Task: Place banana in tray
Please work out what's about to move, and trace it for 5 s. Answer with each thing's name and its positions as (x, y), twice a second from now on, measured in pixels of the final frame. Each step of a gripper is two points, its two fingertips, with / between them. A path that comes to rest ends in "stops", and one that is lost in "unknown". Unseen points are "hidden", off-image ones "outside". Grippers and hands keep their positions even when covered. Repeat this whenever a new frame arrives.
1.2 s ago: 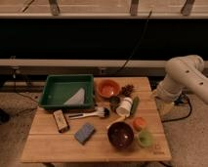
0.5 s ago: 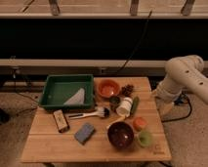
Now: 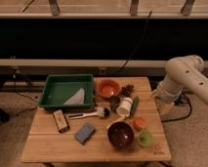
dark purple bowl: (121, 135) (121, 135) (121, 135) (121, 135) (121, 135) (121, 135) (121, 134) (122, 134) (119, 136) (114, 141) (115, 142)
robot's right gripper: (162, 116)/(150, 100) (162, 116)/(150, 100) (162, 116)/(150, 100) (153, 116)/(140, 101) (133, 114)/(119, 101) (127, 120)/(113, 109) (125, 124)/(110, 114) (125, 126)/(110, 116) (126, 125)/(112, 115) (128, 124)/(113, 114) (128, 126)/(113, 116)

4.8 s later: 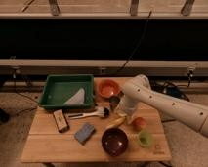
yellow banana: (116, 123) (116, 123) (116, 123) (117, 123) (117, 120) (112, 113) (105, 109) (102, 106) (99, 104) (85, 91) (76, 87)
robot's right gripper: (129, 125)/(114, 115) (126, 126)/(112, 117) (125, 127)/(111, 118) (121, 124)/(117, 121) (122, 119)/(121, 119) (115, 111)/(114, 110) (108, 106)/(107, 105) (109, 106)/(108, 106) (104, 101)/(103, 100) (87, 88)/(86, 87) (80, 84)/(78, 84)

